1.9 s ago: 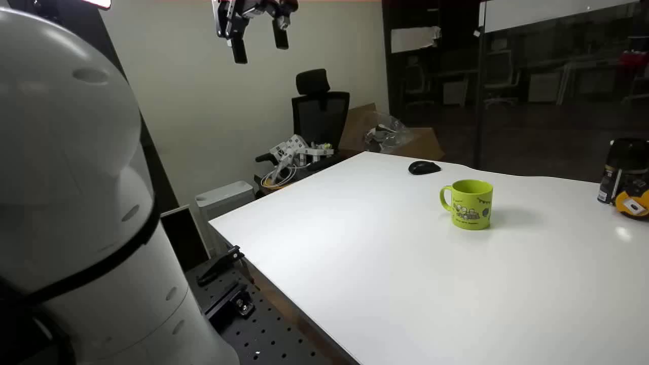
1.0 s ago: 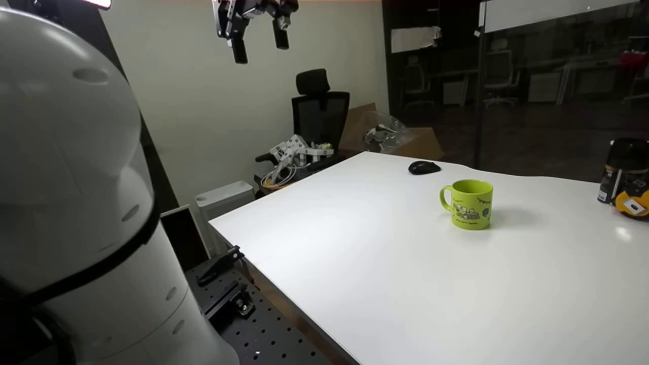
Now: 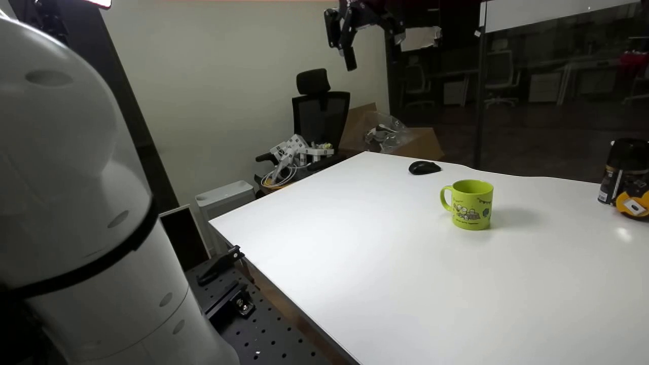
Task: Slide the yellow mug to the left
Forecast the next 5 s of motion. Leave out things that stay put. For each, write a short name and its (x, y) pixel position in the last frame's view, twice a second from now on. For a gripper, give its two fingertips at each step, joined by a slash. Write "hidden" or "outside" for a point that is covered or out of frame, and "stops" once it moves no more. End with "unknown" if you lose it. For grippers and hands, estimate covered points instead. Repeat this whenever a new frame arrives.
gripper: (397, 59)/(355, 68) (409, 80)/(368, 84) (447, 99)/(402, 102) (470, 126)/(424, 124) (488, 125)/(441, 128) (489, 139)/(445, 143) (471, 148)/(432, 148) (471, 155)/(433, 154) (464, 171)/(428, 167) (456, 184)/(420, 178) (466, 183)/(428, 178)

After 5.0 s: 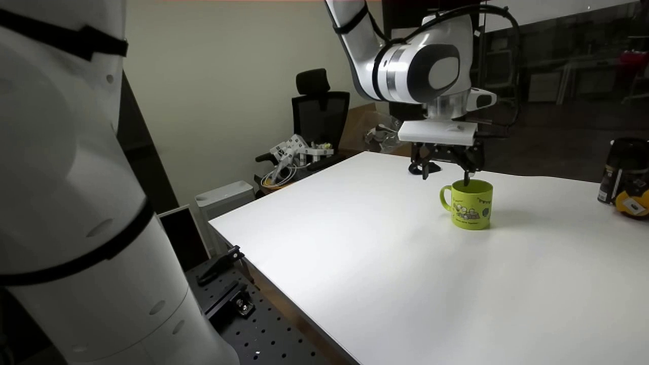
yellow-green mug: (469, 205) (469, 205) (469, 205) (469, 205) (469, 205) (472, 203) (474, 199) (470, 197) (467, 194) (439, 190) (413, 186)
gripper: (466, 183)/(428, 178) (474, 187)/(434, 182) (483, 183)/(440, 181) (481, 185)/(440, 183) (480, 185)/(442, 187) (474, 188)/(455, 189) (462, 186)/(457, 187) (457, 184)/(453, 184) (456, 184)/(453, 184) (433, 181)/(429, 181) (403, 178)/(400, 178)

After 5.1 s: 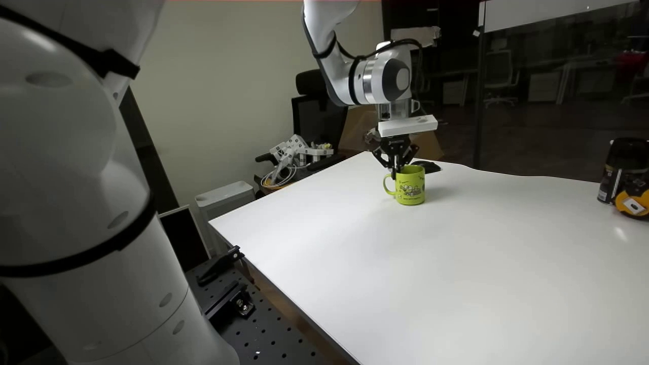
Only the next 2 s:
gripper: (398, 178)/(395, 178) (388, 177)/(384, 178) (388, 185)/(370, 187) (394, 178)/(367, 182) (394, 153)/(367, 161)

